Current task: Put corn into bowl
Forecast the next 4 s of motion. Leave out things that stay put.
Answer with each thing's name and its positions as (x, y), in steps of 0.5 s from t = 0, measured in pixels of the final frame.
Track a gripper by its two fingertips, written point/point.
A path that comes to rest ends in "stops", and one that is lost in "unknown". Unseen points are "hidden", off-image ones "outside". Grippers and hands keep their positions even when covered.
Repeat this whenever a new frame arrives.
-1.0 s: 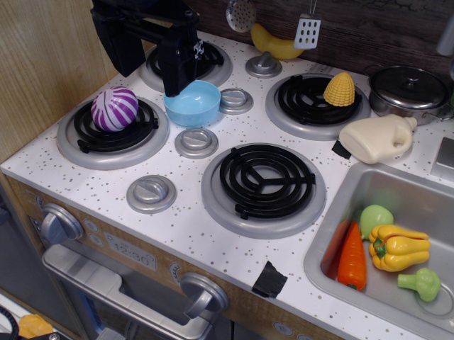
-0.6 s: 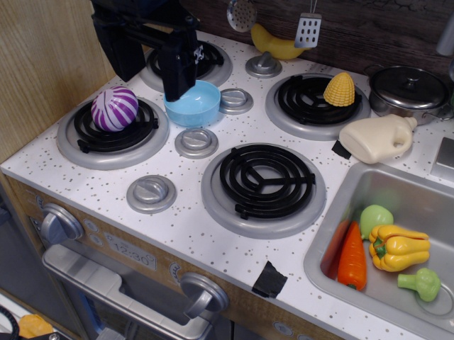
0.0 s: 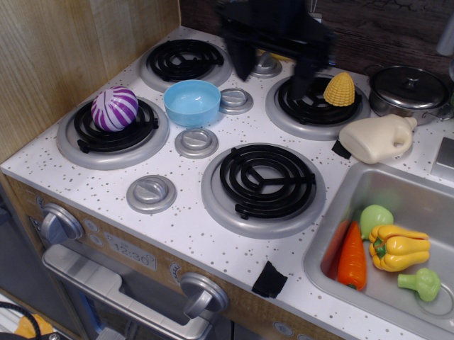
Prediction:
yellow toy corn: (340, 91) (340, 91) (341, 90) (340, 88) (328, 84) (316, 79) (253, 72) (192, 72) (187, 101)
black robot gripper: (243, 79)/(296, 98) (302, 84)/(351, 99) (329, 91)/(371, 107) (318, 89)/(360, 105) (306, 86)/(343, 103) (295, 83)/(326, 102) (233, 73)/(262, 94) (171, 64)/(200, 87) (155, 66)/(188, 89)

